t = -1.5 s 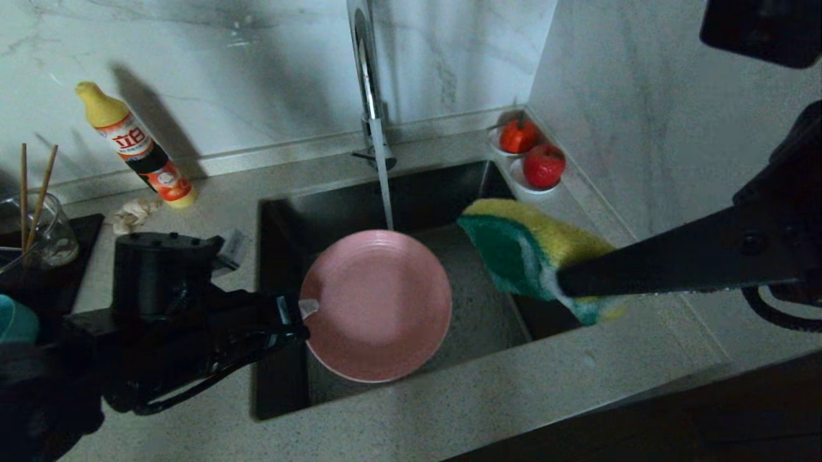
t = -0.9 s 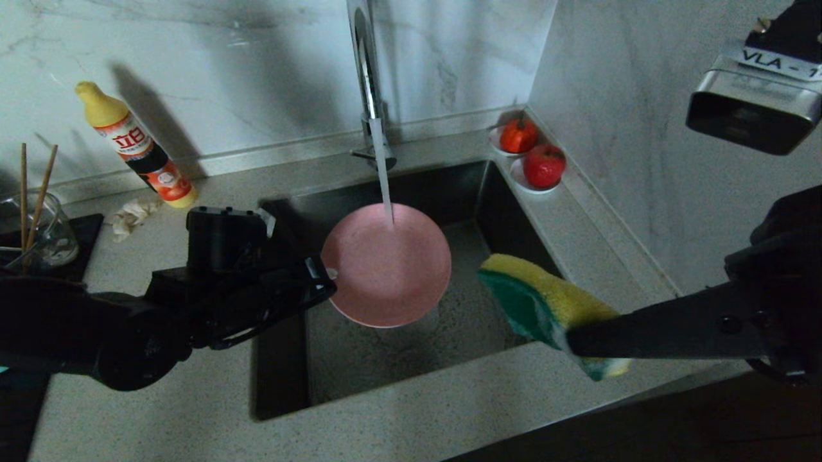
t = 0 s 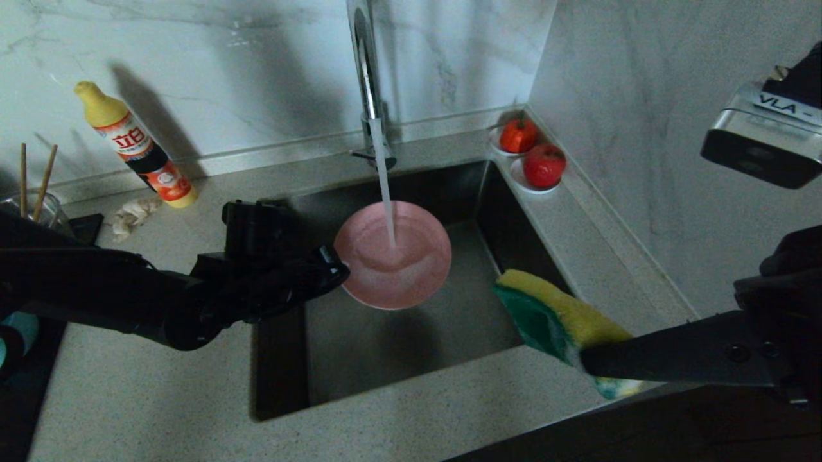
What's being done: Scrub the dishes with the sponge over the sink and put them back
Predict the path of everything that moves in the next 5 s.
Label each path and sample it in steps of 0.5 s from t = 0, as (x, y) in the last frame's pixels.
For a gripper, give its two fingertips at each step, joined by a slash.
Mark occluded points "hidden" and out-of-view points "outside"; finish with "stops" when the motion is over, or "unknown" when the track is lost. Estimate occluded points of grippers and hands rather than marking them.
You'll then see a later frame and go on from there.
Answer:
pink plate: (393, 255) (373, 264) (353, 274) (329, 247) (301, 195) (274, 150) (262, 165) (257, 215) (193, 254) (128, 280) (128, 293)
yellow and green sponge: (568, 330) (571, 331) (574, 332) (574, 335) (573, 340) (569, 343) (571, 341) (589, 350) (606, 360) (612, 365) (609, 366)
robot's left gripper: (342, 268)/(342, 267) (338, 293)/(339, 293) (307, 289)/(308, 289) (263, 243)/(264, 243) (225, 191)/(227, 191) (188, 141)/(190, 142) (166, 138)/(168, 139) (186, 223)/(188, 223) (122, 266)/(124, 265) (23, 300)/(25, 299) (57, 319)/(59, 318)
robot's right gripper: (592, 368)/(593, 367) (597, 353)/(597, 352) (598, 356)/(599, 355) (599, 375)/(600, 374) (591, 378)/(592, 378) (589, 379)/(590, 378) (587, 378)/(588, 377) (610, 385)/(611, 384) (637, 399)/(638, 398) stops

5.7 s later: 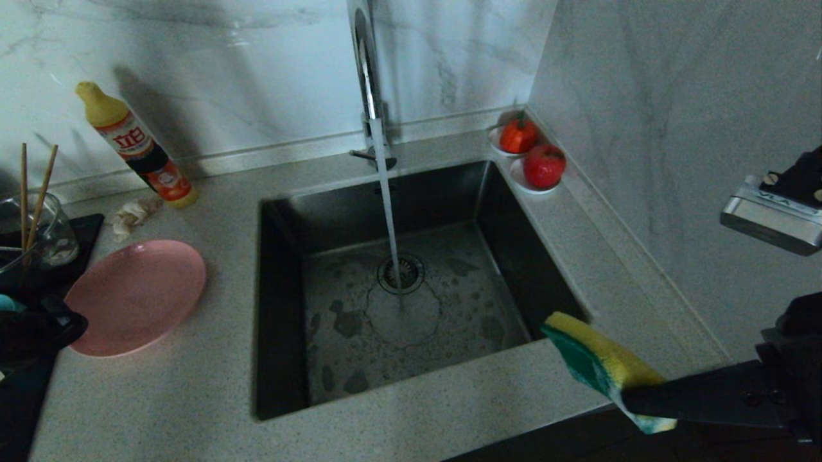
yellow and green sponge: (609, 370) (613, 372) (623, 374) (628, 352) (612, 348) (600, 346) (593, 350) (591, 357) (590, 359) stops
robot's left gripper: (70, 338)/(73, 336) (38, 341)/(82, 310) (21, 268)/(67, 228) (172, 204)/(172, 204) (281, 215)/(282, 214) (322, 207)/(322, 206) (340, 200)/(340, 199) (348, 179)/(348, 179) (348, 172)/(349, 171) (351, 172)/(352, 171) (356, 169)/(356, 168)
robot's right gripper: (632, 405)/(633, 405) (637, 405)/(637, 404) (647, 413)/(648, 412) (653, 385)/(654, 384) (631, 377)/(631, 377) (617, 375)/(618, 375) (609, 377)/(610, 377) (606, 386)/(607, 386) (606, 388)/(607, 388) stops

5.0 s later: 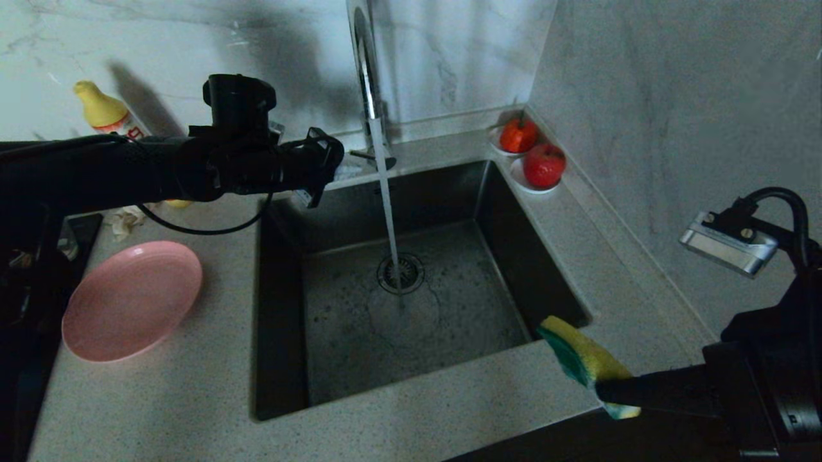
yellow and green sponge: (590, 366) (594, 369) (596, 370) (594, 376) (584, 368) (584, 370) (586, 372) (597, 380) (617, 389) (632, 398) (643, 405)
robot's left gripper: (356, 169)/(356, 168) (357, 157)/(357, 156) (355, 159)/(356, 158) (356, 153)/(356, 153) (351, 145)/(351, 144) (347, 142)/(348, 142) (344, 127)/(345, 126) (268, 127)/(268, 126) (55, 212)/(57, 212) outside outside
robot's right gripper: (604, 394)/(605, 393) (609, 400)/(610, 399) (612, 399)/(613, 398) (611, 405)/(612, 404) (598, 396)/(599, 396) (597, 398)/(598, 398) (597, 398)/(598, 398) (609, 409)/(611, 409) (632, 416)/(633, 416) (651, 428)/(652, 427) (662, 438)/(663, 438)

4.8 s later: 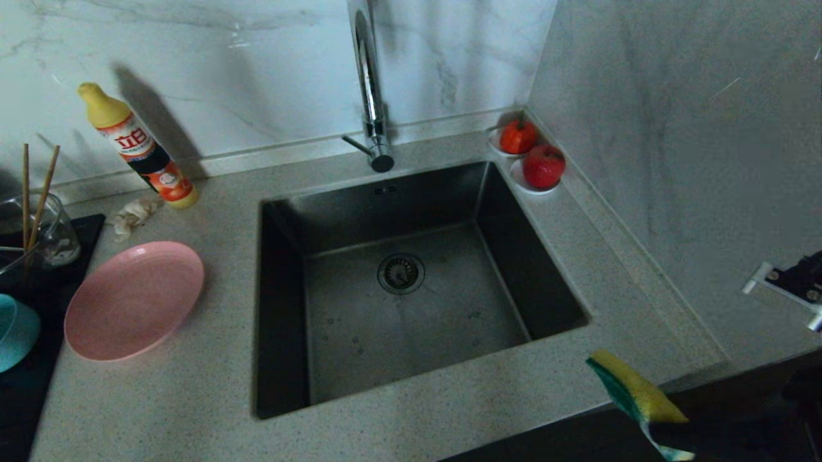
yellow and green sponge: (641, 404) (646, 407) (643, 404) (646, 394) (658, 410) (666, 427) (666, 423) (663, 409) (649, 388) (646, 363) (632, 344)
robot's right gripper: (657, 435)/(658, 435) (664, 439)/(665, 438) (660, 440)/(661, 439) (658, 427)/(659, 426) (677, 444)/(679, 443) outside (680, 453)/(681, 451) (681, 435)/(682, 434) (666, 410)/(667, 408) (660, 383)/(662, 382) (643, 366)/(644, 365)

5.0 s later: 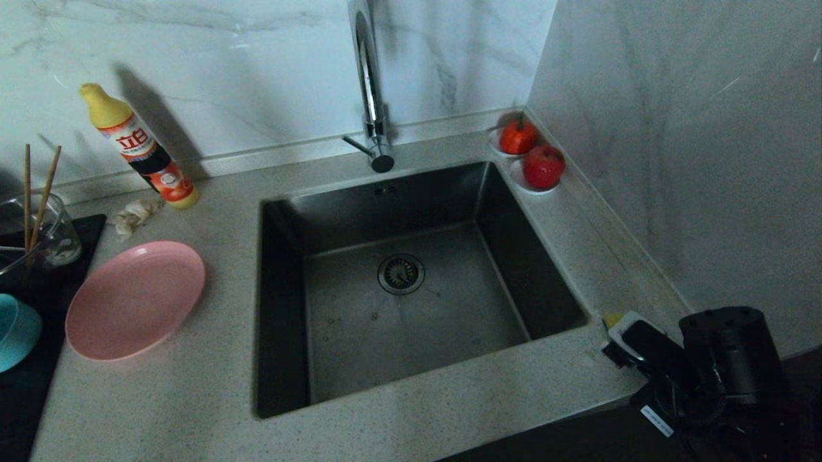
yellow and green sponge: (632, 344) (621, 321) (615, 320) (602, 320) stops
robot's right gripper: (643, 366)/(644, 365) (632, 340)/(633, 340) (626, 340)/(627, 339) (613, 348)/(636, 330) (604, 346)/(648, 313) (607, 346)/(658, 314) (657, 329)/(658, 328) (707, 372)/(708, 371) (790, 417)/(791, 416) outside outside

